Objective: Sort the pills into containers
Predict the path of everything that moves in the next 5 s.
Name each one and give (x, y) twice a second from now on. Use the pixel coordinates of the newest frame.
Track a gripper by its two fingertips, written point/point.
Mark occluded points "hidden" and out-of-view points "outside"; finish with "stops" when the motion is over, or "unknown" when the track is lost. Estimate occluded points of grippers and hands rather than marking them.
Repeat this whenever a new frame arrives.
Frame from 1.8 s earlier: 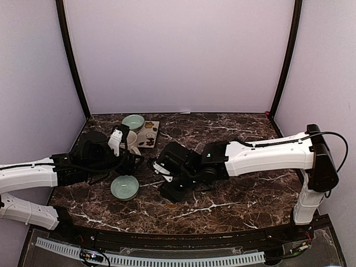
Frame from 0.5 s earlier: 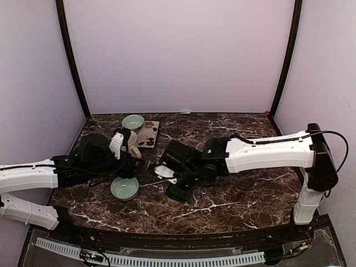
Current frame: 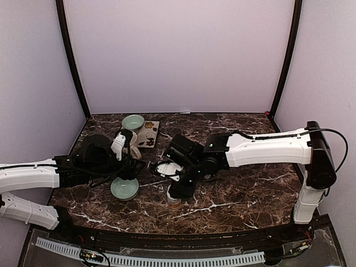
white and orange pill bottle: (174, 198) (174, 198) (173, 198) (172, 192) (169, 178) (171, 161) (170, 153) (169, 151) (165, 150) (165, 153) (167, 157)
robot's left gripper: (132, 157)/(145, 163) (133, 158)/(146, 164) (133, 159)/(146, 165) (134, 156)/(147, 162) (139, 155)/(153, 162) (145, 157)/(158, 168) (154, 153)/(165, 169) (157, 148)/(167, 164) (160, 148)/(169, 165) (162, 150)/(169, 167) (164, 150)/(167, 165)
robot's right gripper: (172, 196)/(178, 181) (172, 198)/(176, 187) (171, 196)/(174, 187) (171, 188)/(178, 181) (169, 171)/(178, 167) (173, 150)/(182, 148) (175, 146)/(183, 145) (176, 142)/(183, 143) (173, 140)/(179, 141) (173, 144)/(180, 145) (173, 148)/(179, 149)

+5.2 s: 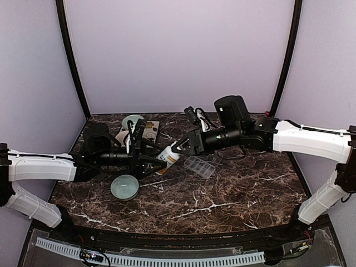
white and orange pill bottle: (167, 159) (165, 155) (162, 152) (165, 153) (166, 158) (165, 157) (165, 156) (165, 155) (166, 152) stops
robot's left gripper: (165, 151)/(166, 165) (165, 156)/(161, 167) (166, 161)/(160, 170) (165, 160)/(160, 168) (164, 158)/(161, 165) (164, 158)/(160, 165) (163, 157)/(160, 163) (163, 157)/(161, 163) (163, 153)/(162, 160) stops
robot's right gripper: (173, 149)/(179, 149) (173, 146)/(178, 147) (172, 143)/(177, 143) (174, 145)/(178, 145) (175, 149)/(179, 149) (175, 146)/(179, 146) (174, 145)/(178, 146) (175, 147)/(179, 147) (175, 144)/(181, 143) (177, 143)/(185, 140) (180, 152)/(188, 146)

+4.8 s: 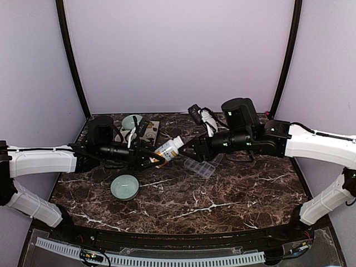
white and orange pill bottle: (168, 151) (169, 155) (168, 157) (168, 157) (168, 158) (169, 158) (171, 158) (173, 158) (176, 160) (177, 160) (179, 161)
robot's left gripper: (163, 155)/(164, 161) (164, 157)/(164, 163) (164, 159)/(163, 165) (163, 160)/(163, 166) (163, 161)/(162, 166) (164, 161)/(162, 166) (164, 160)/(162, 167) (165, 161)/(164, 168) (170, 162)/(171, 170) (170, 161)/(173, 169) (172, 161)/(176, 170)
robot's right gripper: (179, 151)/(188, 145) (182, 150)/(190, 143) (180, 149)/(187, 143) (179, 150)/(183, 147) (182, 147)/(184, 145) (187, 145)/(188, 145) (188, 144)/(191, 142) (189, 144)/(194, 142) (191, 147)/(195, 145) (191, 148)/(197, 146) (194, 148)/(199, 146)

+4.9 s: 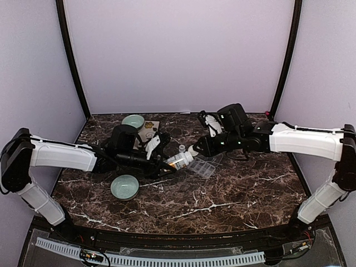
white and orange pill bottle: (179, 161) (181, 159) (183, 157) (185, 158) (186, 160) (185, 160) (186, 158) (186, 157) (187, 158) (186, 160) (186, 162)
robot's left gripper: (172, 162)/(175, 171) (174, 159)/(178, 168) (175, 157)/(179, 167) (177, 156)/(182, 167) (177, 159)/(182, 170) (177, 158)/(181, 169) (178, 153)/(182, 165) (179, 152)/(183, 164) (179, 155)/(182, 166) (179, 157)/(182, 168) (179, 158)/(182, 170)
robot's right gripper: (194, 147)/(199, 146) (196, 149)/(201, 148) (198, 150)/(203, 149) (199, 151)/(204, 150) (200, 151)/(205, 150) (200, 153)/(205, 152) stops

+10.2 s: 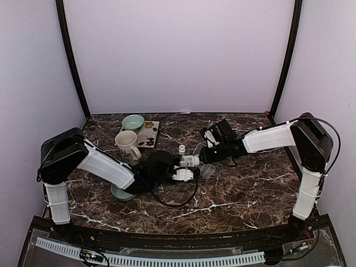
white and orange pill bottle: (188, 161) (188, 160) (188, 159) (186, 154) (184, 151) (181, 152) (180, 152) stops
robot's left gripper: (181, 156)/(181, 167) (180, 155)/(181, 166) (180, 154)/(181, 166) (178, 150)/(179, 162) (174, 146)/(177, 158) (172, 149)/(174, 161) stops
robot's right gripper: (199, 158)/(204, 157) (199, 157)/(204, 156) (199, 155)/(205, 154) (199, 152)/(206, 151) (201, 152)/(208, 151) (199, 149)/(206, 148) (194, 148)/(201, 148) (191, 147)/(196, 147) (189, 149)/(193, 149) (187, 149)/(191, 150) (188, 150)/(189, 150)

